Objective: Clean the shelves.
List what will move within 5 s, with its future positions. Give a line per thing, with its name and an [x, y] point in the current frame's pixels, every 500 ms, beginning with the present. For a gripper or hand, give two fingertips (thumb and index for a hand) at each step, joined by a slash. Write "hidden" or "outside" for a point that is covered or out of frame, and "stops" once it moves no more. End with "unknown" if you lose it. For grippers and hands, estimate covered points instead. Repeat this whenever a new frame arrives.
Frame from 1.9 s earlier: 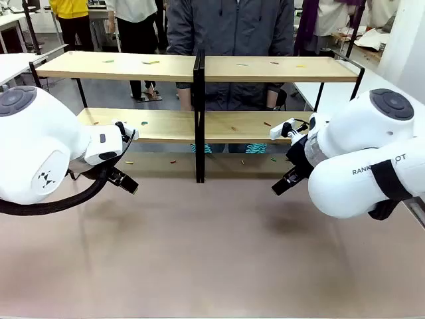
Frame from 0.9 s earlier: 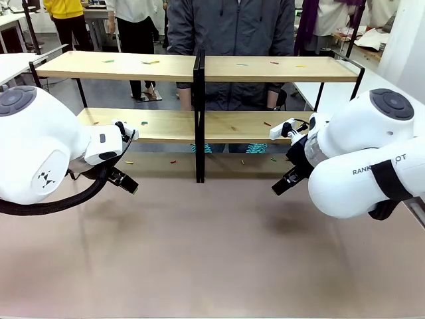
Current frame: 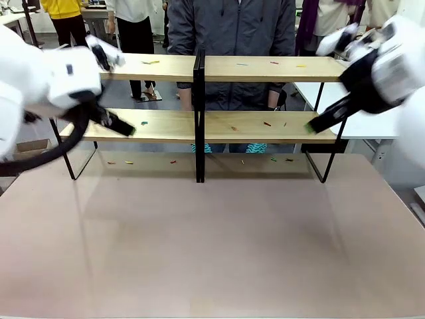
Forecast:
turquoise microfiber duster: [252, 147] [234, 145] [227, 68] [233, 19] [258, 12] [279, 8] [295, 16] [302, 23] [301, 28] [297, 25] [297, 25]
hand on the right: [261, 134]/[265, 142] [244, 125]/[244, 135] [242, 69]/[236, 81] [246, 30]/[237, 42] [260, 15]/[250, 25] [273, 7]/[261, 16] [277, 12]/[265, 21] [280, 15]/[269, 22] [280, 15]/[268, 22] [276, 11]/[265, 18] [276, 11]/[265, 17]
robot's left gripper: [135, 128]/[106, 110] [119, 66]/[80, 47] [116, 60]/[76, 45] [120, 80]/[81, 66] stops
robot's right gripper: [338, 105]/[309, 122] [368, 75]/[333, 95] [365, 77]/[330, 96] [355, 83]/[321, 100] [351, 80]/[317, 98] [355, 64]/[315, 79] [357, 70]/[314, 80] [360, 90]/[315, 94] [371, 82]/[324, 85] [374, 78]/[325, 82] [374, 78]/[325, 82]

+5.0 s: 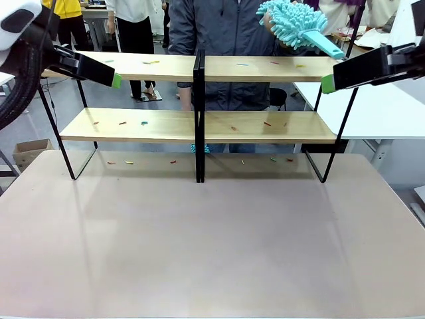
turquoise microfiber duster: [297, 25] [296, 23] [295, 22] [296, 19] [299, 20] [303, 19] [304, 16] [317, 11] hidden hidden hidden
hand on the left: [196, 134]/[191, 142] [196, 134]/[191, 142] [196, 134]/[191, 142] [196, 134]/[191, 142] [196, 134]/[191, 142] [197, 134]/[193, 142] [199, 134]/[195, 142] [204, 134]/[200, 142] [199, 140]/[195, 147] [194, 146]/[190, 152] [193, 147]/[189, 153]
hand on the right: [276, 11]/[265, 17] [275, 9]/[264, 15] [274, 8]/[263, 14] [275, 7]/[264, 13] [277, 6]/[266, 11] [280, 5]/[270, 11] [282, 5]/[271, 9] [287, 11]/[264, 9] [281, 72]/[270, 75] [275, 133]/[276, 140] [273, 146]/[276, 153]
robot's right gripper: [374, 78]/[325, 82] [384, 56]/[359, 30] [392, 52]/[379, 11] [340, 49]/[336, 9] [321, 41]/[321, 0] [318, 29]/[318, 20] [317, 34]/[317, 20] [339, 19]/[339, 14] outside outside outside

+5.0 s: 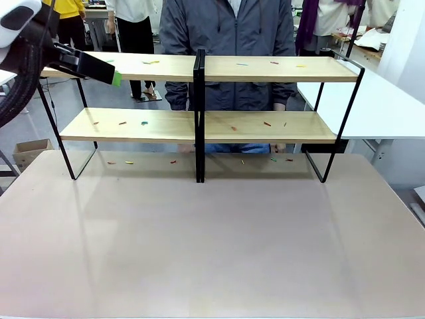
turquoise microfiber duster: hidden hidden [417, 27] [389, 121] [361, 215] [318, 221] [284, 205] [274, 194] [261, 183] [262, 179] [288, 175]
turquoise microfiber duster: hidden [219, 146] [252, 117] [215, 72] [177, 27] [138, 25] [96, 35] [60, 72] [92, 29] [171, 46] [185, 143]
small green scrap: [109, 61] [109, 61] [109, 61] [109, 61] [109, 61] hidden hidden hidden [66, 215] stops
small pale green scrap: [146, 63] [146, 63] [146, 63] [146, 63] [146, 63] hidden hidden hidden [114, 207] stops
small yellow scrap: [154, 62] [154, 62] [154, 62] [154, 62] [154, 62] hidden hidden hidden [96, 203] stops
hand on the left: [193, 147]/[189, 153] [207, 126]/[203, 135] [234, 106]/[220, 118] [196, 62]/[186, 73] [158, 18]/[152, 27] [118, 7]/[111, 17] [70, 5]/[61, 13] [56, 17]/[48, 22] [85, 14]/[76, 19] [138, 49]/[129, 54] [179, 137]/[177, 146]
hand on the right: [273, 146]/[276, 153] [240, 136]/[238, 147] [252, 112]/[255, 124] [261, 121]/[264, 131] [269, 129]/[273, 138] [264, 134]/[265, 143] [256, 136]/[253, 146] [253, 134]/[253, 142] [254, 135]/[254, 144] [253, 138]/[250, 148] [252, 138]/[252, 146]
robot's right gripper: outside outside outside outside outside [372, 229]/[369, 229] [324, 223]/[321, 223] [312, 213]/[309, 213] [289, 206]/[287, 205] [289, 199]/[286, 198] [310, 198]/[307, 196]

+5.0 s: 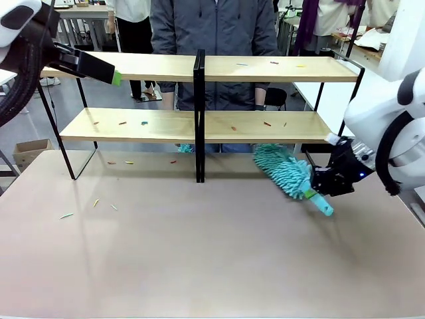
turquoise microfiber duster: [288, 175] [317, 170] [311, 166] [302, 172] [318, 172] [383, 84] hidden hidden hidden hidden hidden
turquoise microfiber duster: [185, 143] hidden hidden hidden [191, 134] [212, 93] [215, 91] [246, 106] [286, 107] [312, 110] [303, 98]
small orange scrap: [233, 128] [233, 128] [233, 128] [233, 128] [233, 128] [233, 128] [233, 128] hidden hidden hidden [330, 174]
small red scrap: [267, 124] [267, 124] [267, 124] [267, 124] [267, 124] [267, 124] [267, 124] [267, 124] hidden [339, 149] [336, 165]
thin reddish scrap: [285, 124] [285, 124] [285, 124] [285, 124] [285, 124] [285, 124] [285, 124] [285, 124] hidden hidden [336, 172]
hand on the left: [179, 137]/[177, 146] [176, 144]/[171, 152] [179, 146]/[175, 153] [182, 141]/[177, 148] [187, 119]/[182, 126] [195, 70]/[189, 76] [219, 56]/[212, 65] [239, 74]/[232, 90] [271, 81]/[265, 94] [289, 83]/[283, 95] [276, 84]/[271, 92]
hand on the right: [252, 138]/[252, 146] [256, 142]/[258, 149] [261, 144]/[263, 152] [260, 140]/[262, 147] [260, 132]/[262, 141] [265, 129]/[268, 139] [268, 129]/[270, 138] [274, 126]/[276, 136] [277, 125]/[280, 134] stops
robot's right gripper: [310, 198]/[307, 196] [329, 192]/[325, 190] [319, 184]/[315, 183] [302, 185]/[299, 183] [391, 227]/[390, 225] outside outside outside outside outside outside

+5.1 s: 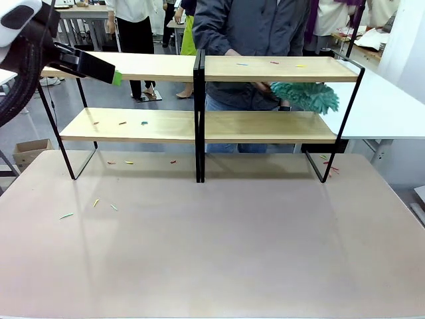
turquoise microfiber duster: hidden hidden hidden [287, 211] [252, 218] [194, 214] [196, 196] [227, 190] [258, 184] [272, 184] [262, 192]
turquoise microfiber duster: [300, 94] [238, 112] [193, 142] hidden hidden [181, 114] [169, 80] [152, 86] [136, 93] [122, 97] [112, 98]
small orange scrap: [96, 123] [96, 123] [96, 123] [96, 123] [96, 123] [96, 123] [96, 123] [96, 123] [96, 123] [87, 139] [64, 178]
small brown scrap: [122, 123] [122, 123] [122, 123] [122, 123] [122, 123] [122, 123] [122, 123] [120, 124] [119, 124] [113, 136] [99, 166]
hand on the left: [272, 84]/[267, 92] [213, 104]/[208, 113] [187, 134]/[182, 141] [181, 143]/[176, 149] [174, 131]/[168, 137] [163, 85]/[156, 91] [152, 51]/[145, 56] [146, 54]/[138, 58] [140, 56]/[131, 60] [134, 59]/[125, 63] [130, 63]/[122, 67]
hand on the right: [279, 124]/[282, 134] [274, 129]/[276, 138] [259, 143]/[259, 150] [257, 145]/[259, 152] [254, 140]/[257, 148] [253, 130]/[255, 139] stops
robot's right gripper: outside outside outside [372, 229]/[375, 231] [345, 249]/[346, 252] [232, 219]/[230, 219] [223, 214]/[220, 215] [213, 212]/[210, 212] [286, 232]/[285, 232] [341, 206]/[341, 205] [337, 220]/[337, 219]

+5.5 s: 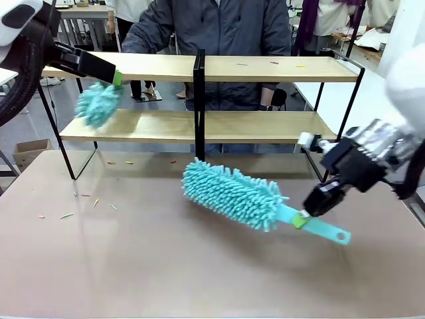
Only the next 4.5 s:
turquoise microfiber duster: [252, 201] [201, 209] [191, 187] [183, 171] [173, 172] [164, 172] [151, 171] [137, 171] [129, 175] [126, 181]
turquoise microfiber duster: [102, 100] [182, 120] [186, 142] hidden hidden hidden hidden [218, 44] [244, 44] [285, 44]
hand on the left: [126, 66]/[118, 70] [175, 104]/[168, 113] [185, 139]/[181, 147] [177, 144]/[172, 151] [194, 125]/[189, 133] [212, 107]/[206, 115] [212, 51]/[203, 58] [228, 29]/[207, 37] [250, 22]/[229, 32] [275, 26]/[261, 40]
hand on the right: [257, 130]/[259, 140] [248, 133]/[250, 142] [254, 138]/[256, 146] outside outside outside outside [276, 139]/[274, 147] [278, 139]/[275, 147] [280, 139]/[278, 147]
robot's right gripper: [292, 226]/[290, 226] [235, 237]/[232, 237] [221, 214]/[217, 214] [200, 192]/[196, 191] [195, 194]/[192, 193] [182, 198]/[179, 197] [163, 193]/[159, 192] [149, 194]/[145, 193] [140, 193]/[136, 193] [138, 197]/[134, 197]

